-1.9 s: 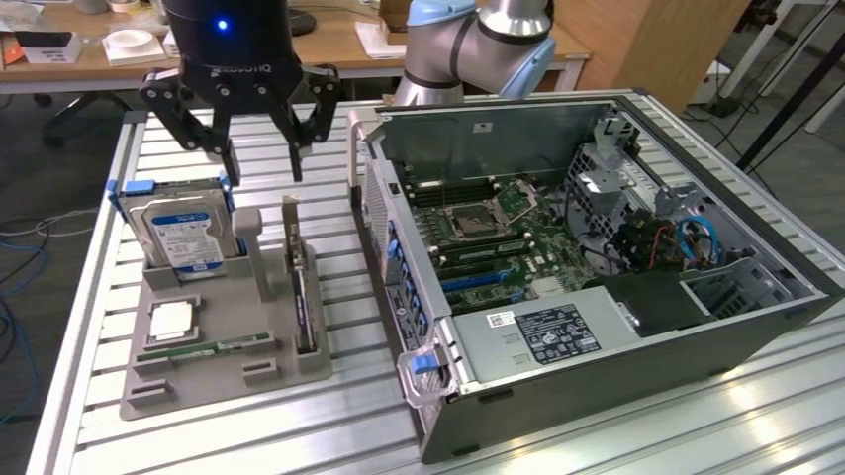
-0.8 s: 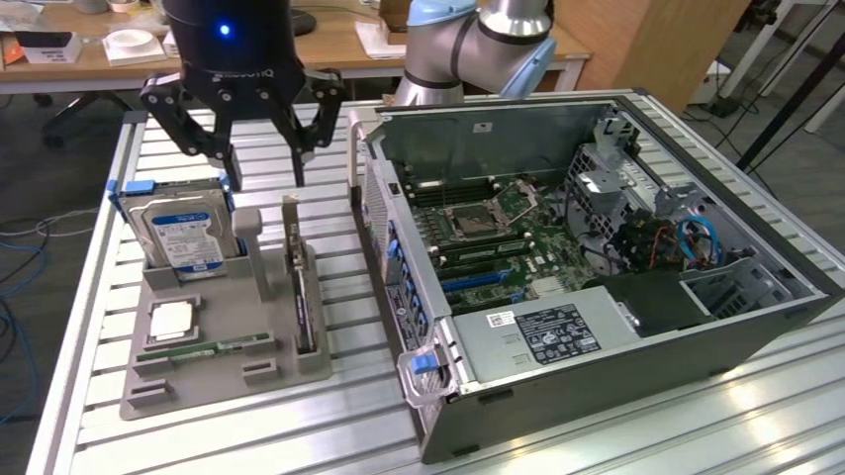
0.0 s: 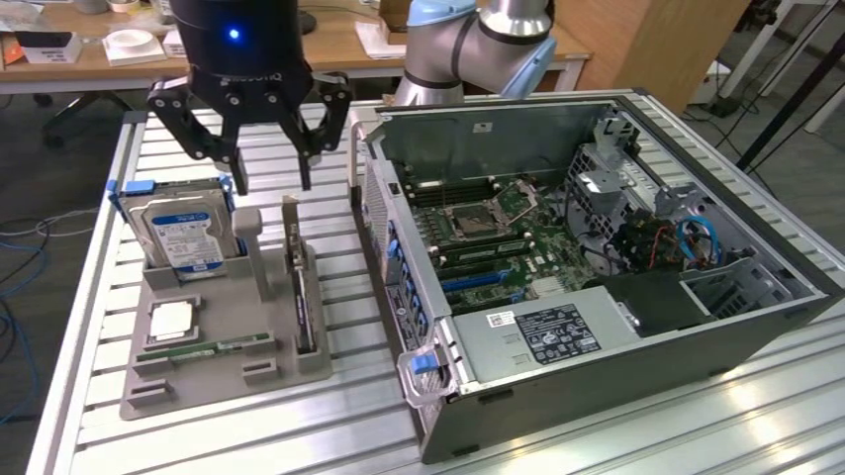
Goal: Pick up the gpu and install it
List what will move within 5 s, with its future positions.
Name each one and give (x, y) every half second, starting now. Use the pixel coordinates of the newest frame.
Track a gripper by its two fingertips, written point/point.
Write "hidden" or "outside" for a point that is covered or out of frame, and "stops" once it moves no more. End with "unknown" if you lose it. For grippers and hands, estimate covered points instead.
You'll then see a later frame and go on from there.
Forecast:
gripper: (305, 188)/(248, 192) (309, 191)/(252, 195) (314, 194)/(257, 199) (318, 197)/(260, 201) (319, 198)/(261, 203) (320, 200)/(262, 204) (320, 200)/(262, 204) (320, 200)/(262, 204) (320, 201)/(262, 206) (320, 206)/(263, 211) (321, 210)/(264, 215)

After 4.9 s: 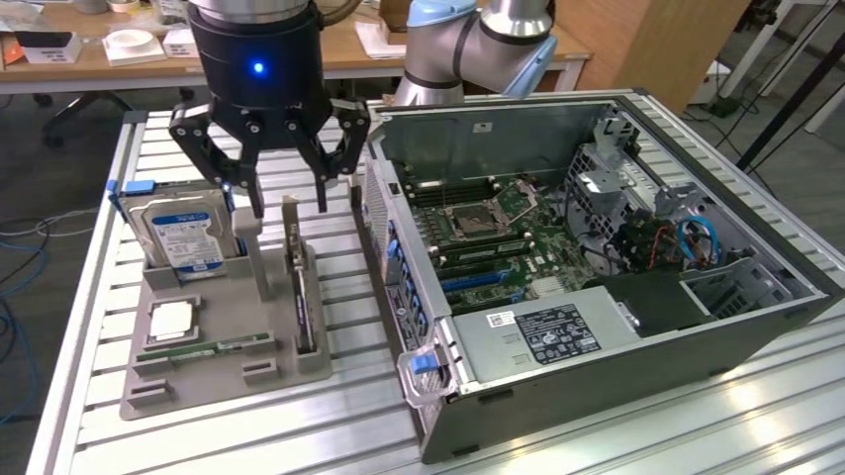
gripper: (321, 209)/(264, 214) (321, 213)/(265, 218) (321, 216)/(266, 221) (322, 219)/(267, 224) (322, 222)/(267, 227) (322, 225)/(268, 230) (322, 226)/(268, 232) (322, 227)/(268, 232) stops

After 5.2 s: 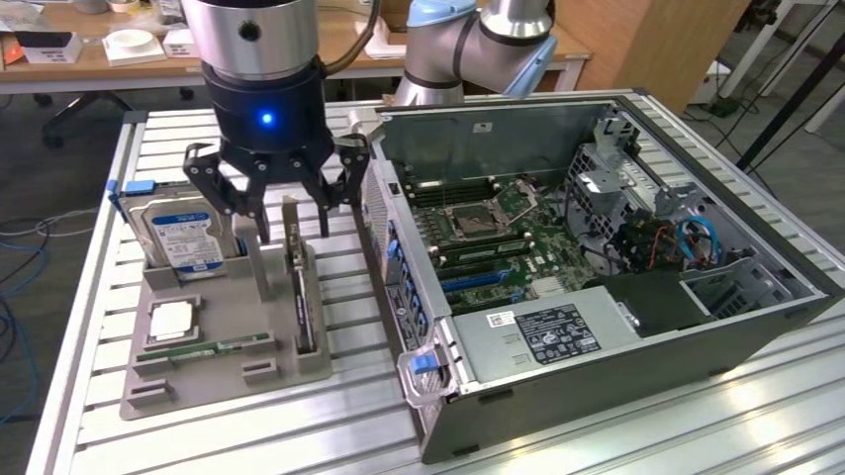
gripper: (323, 234)/(270, 240) (323, 236)/(270, 242) (323, 238)/(271, 243) (324, 240)/(271, 246) (324, 243)/(272, 249) (324, 245)/(273, 251) stops

